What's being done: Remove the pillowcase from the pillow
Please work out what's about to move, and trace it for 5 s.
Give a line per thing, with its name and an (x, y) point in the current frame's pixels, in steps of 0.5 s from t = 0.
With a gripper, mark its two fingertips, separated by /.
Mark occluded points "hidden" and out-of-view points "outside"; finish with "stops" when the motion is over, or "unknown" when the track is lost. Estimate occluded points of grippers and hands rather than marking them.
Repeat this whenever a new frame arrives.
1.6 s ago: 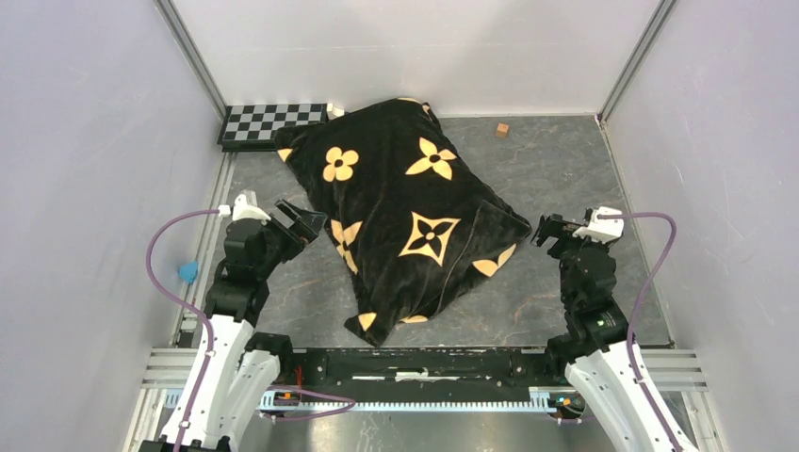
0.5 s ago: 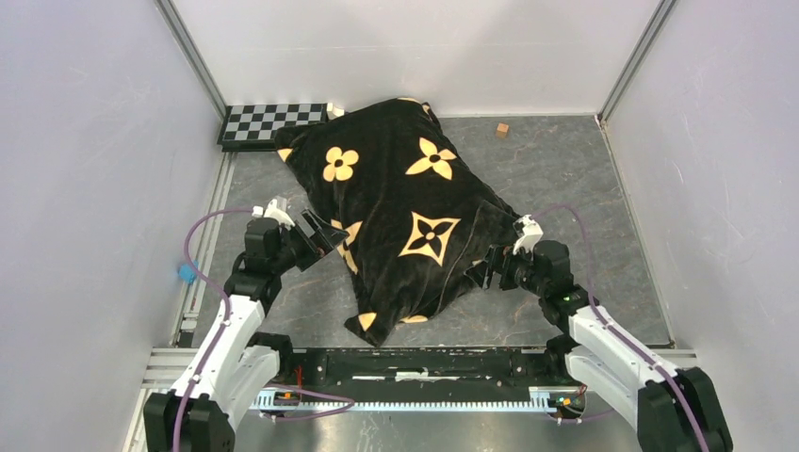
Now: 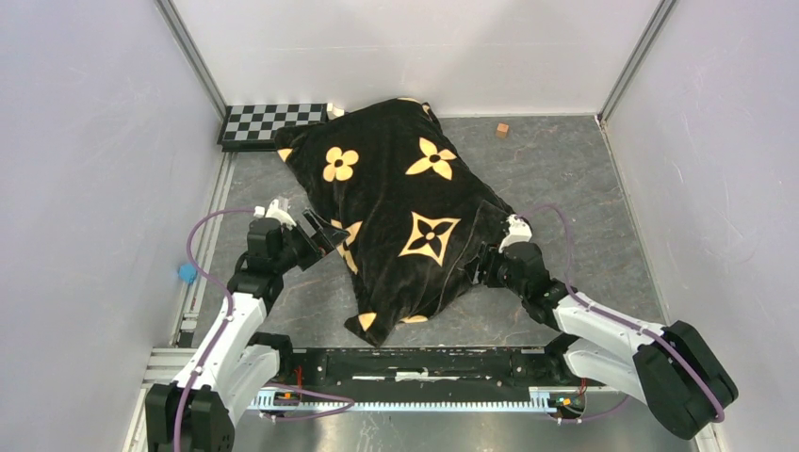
robot's left gripper: (327, 248)/(348, 233) (329, 251)/(349, 237) (330, 250)/(350, 236) (330, 251)/(350, 236) (330, 251)/(350, 236) (328, 255)/(346, 236) (334, 246)/(346, 229) (343, 216)/(343, 216) (328, 192)/(328, 192) (332, 167)/(332, 167) (338, 160)/(338, 160)
robot's right gripper: (466, 265)/(483, 265) (488, 227)/(488, 227) (467, 245)/(500, 241) (480, 251)/(505, 255) (478, 258)/(503, 260) (478, 257)/(478, 257) (499, 246)/(499, 246) (506, 246)/(506, 246) (513, 232)/(513, 232) (475, 237)/(507, 222) (455, 217)/(484, 204)

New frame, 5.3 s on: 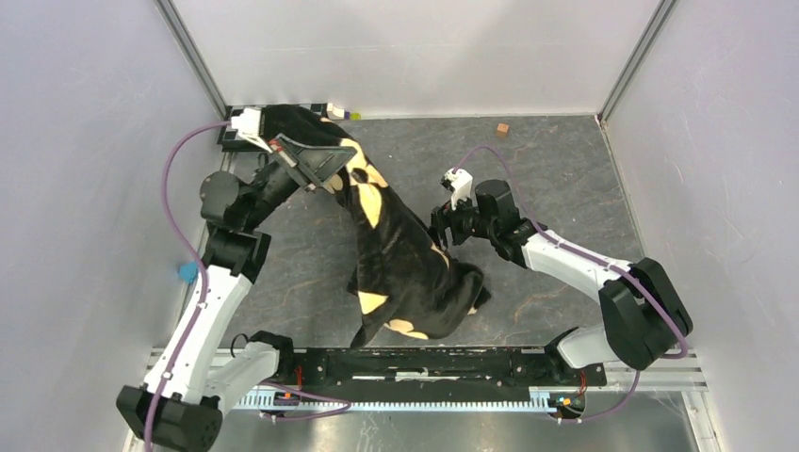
black pillowcase with tan flowers: (390, 235) (408, 214) (419, 200) (420, 209) (420, 219) (421, 227) stops
robot's left gripper: (356, 149)/(356, 149) (439, 151)/(439, 151) (449, 134)/(449, 134) (465, 165)/(465, 165) (441, 159)/(466, 156) (389, 212)/(420, 219) (356, 231)/(388, 237) (344, 238)/(375, 240) (369, 239)/(400, 247) (401, 248)/(431, 267) (427, 262)/(450, 279)
robot's right gripper: (422, 237)/(440, 222) (425, 243)/(443, 226) (475, 207)/(507, 195) (520, 190)/(560, 186) (492, 226)/(527, 219) (484, 268)/(513, 265) (469, 269)/(489, 273) (466, 253)/(477, 252) (463, 234)/(473, 231) (459, 234)/(468, 232) (460, 229)/(467, 227)

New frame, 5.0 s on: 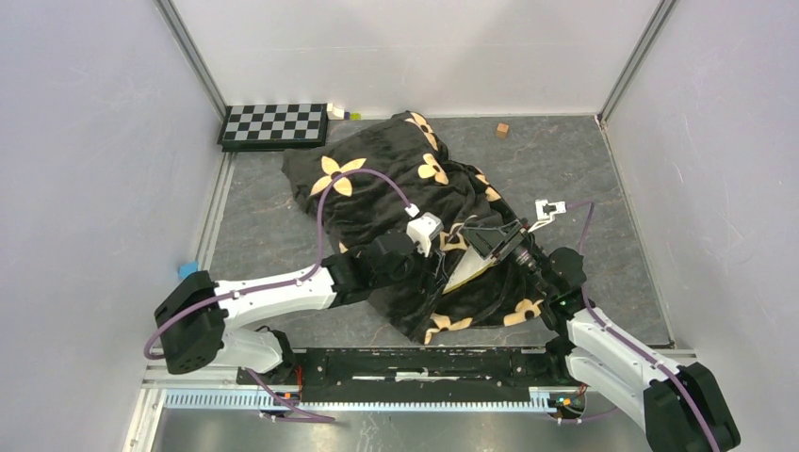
black pillowcase with tan flowers: (421, 227) (419, 226) (419, 226) (419, 226) (419, 226) (420, 223) (421, 213) (421, 215) (416, 217) (413, 218) (405, 222)
robot's left gripper: (430, 266)/(448, 278) (418, 249)/(418, 249) (412, 244)/(412, 244) (412, 244)/(412, 244) (396, 245)/(396, 245) (387, 239)/(387, 239) (379, 229)/(379, 229) (372, 228)/(380, 227) (407, 237)/(434, 250) (425, 238)/(459, 260) (425, 239)/(425, 239)
robot's right gripper: (461, 229)/(468, 227) (466, 241)/(483, 238) (466, 268)/(485, 274) (464, 268)/(481, 279) (465, 256)/(480, 268) (478, 242)/(478, 242) (500, 218)/(500, 218) (486, 214)/(486, 214) (470, 208)/(470, 208) (462, 212)/(462, 212) (459, 207)/(477, 214)

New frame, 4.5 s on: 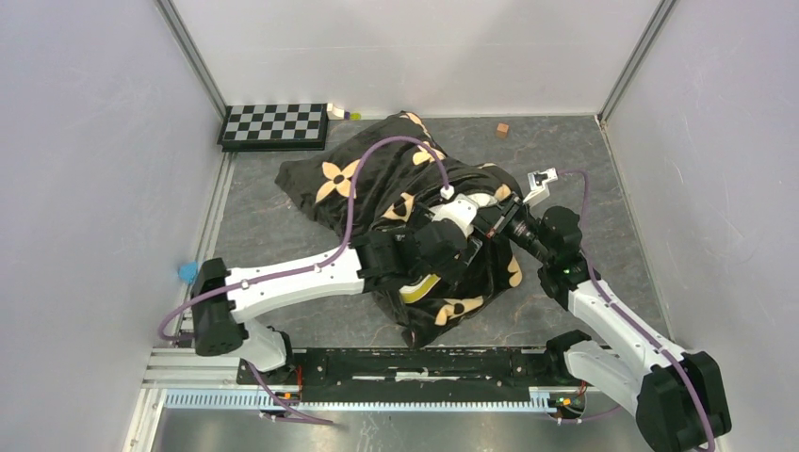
black pillowcase with tan flowers: (413, 218) (405, 223) (397, 227) (391, 230) (391, 231) (394, 228) (397, 228) (398, 230) (399, 232) (402, 225) (406, 214)
white pillow with yellow band: (417, 218) (409, 222) (400, 225) (395, 228) (399, 231) (405, 230) (411, 229) (414, 230) (417, 231) (425, 226) (436, 218)
robot's left gripper: (425, 237)/(459, 260) (423, 239)/(423, 239) (404, 253)/(404, 253) (405, 261)/(405, 261) (424, 263)/(424, 263) (438, 259)/(438, 259) (451, 260)/(451, 260) (452, 262)/(460, 267) (413, 234)/(439, 248) (388, 247)/(392, 248) (368, 230)/(370, 230)
robot's right gripper: (461, 212)/(461, 212) (459, 206)/(478, 214) (466, 203)/(489, 215) (462, 199)/(485, 210) (470, 196)/(498, 203) (478, 220)/(503, 228) (461, 233)/(476, 250) (462, 244)/(462, 244) (464, 239)/(465, 240) (472, 241)/(473, 241) (491, 204)/(492, 204)

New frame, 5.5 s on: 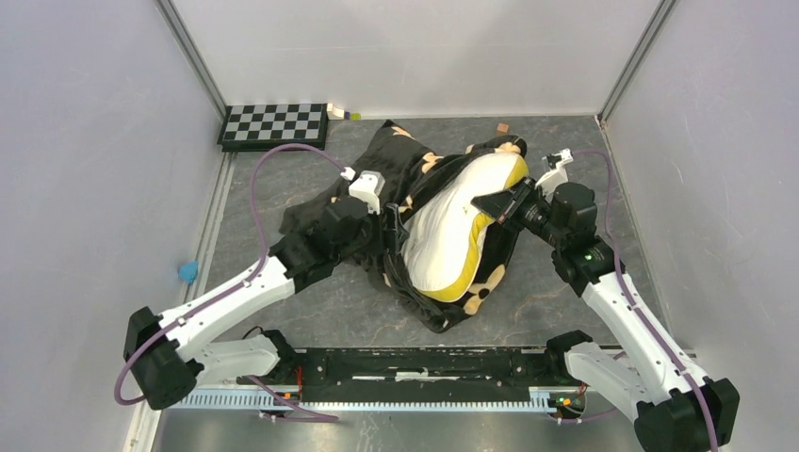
black pillowcase with tan flowers: (412, 218) (412, 217) (411, 217) (404, 213) (401, 210) (401, 214) (390, 232) (390, 241) (386, 241) (378, 228) (377, 227)
white pillow with yellow band: (439, 216) (439, 214) (438, 211) (430, 206) (429, 195) (428, 182) (420, 171) (422, 173) (432, 185) (439, 220) (439, 222)
robot's left gripper: (382, 228)/(407, 233) (431, 254)/(459, 275) (427, 236)/(446, 245) (423, 219)/(423, 219) (415, 198)/(415, 198) (412, 178)/(412, 178) (380, 173)/(380, 173) (405, 166)/(405, 166) (418, 157)/(418, 157) (413, 194)/(444, 197) (307, 211)/(343, 199)
robot's right gripper: (475, 200)/(476, 200) (476, 196)/(477, 197) (476, 198)/(478, 199) (470, 202)/(490, 208) (507, 195)/(541, 193) (467, 189)/(494, 185) (450, 195)/(471, 199) (463, 187)/(491, 187) (492, 182)/(527, 181) (501, 205)/(538, 202) (494, 225)/(528, 226)

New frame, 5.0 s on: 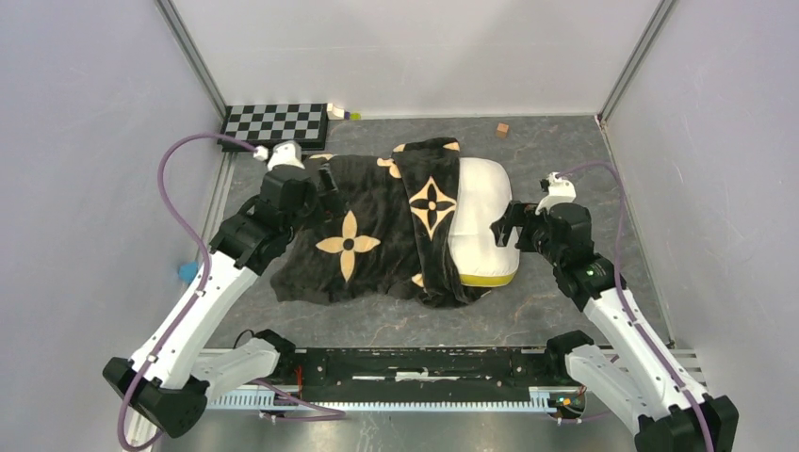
black pillowcase with tan flowers: (377, 227) (377, 227) (377, 227) (379, 227) (381, 228) (388, 228) (392, 227) (394, 227) (402, 224) (413, 236) (412, 241)
white pillow with yellow band: (439, 222) (439, 222) (438, 223) (440, 222) (442, 221) (448, 221) (452, 221) (455, 221) (476, 215) (507, 222) (517, 226)
robot's left gripper: (308, 210)/(344, 199) (288, 244)/(320, 225) (290, 267)/(319, 245) (301, 272)/(328, 248) (303, 291)/(320, 260) (289, 277)/(303, 243) (302, 301)/(311, 267) (311, 272)/(311, 272) (253, 233)/(253, 233) (226, 239)/(226, 239) (221, 253)/(225, 219)
robot's right gripper: (494, 224)/(528, 225) (486, 247)/(517, 248) (484, 256)/(515, 261) (493, 252)/(493, 252) (499, 251)/(499, 251) (510, 250)/(510, 250) (511, 250)/(511, 250) (511, 251)/(511, 251) (545, 240)/(545, 240) (583, 247)/(583, 247) (585, 246)/(585, 246)

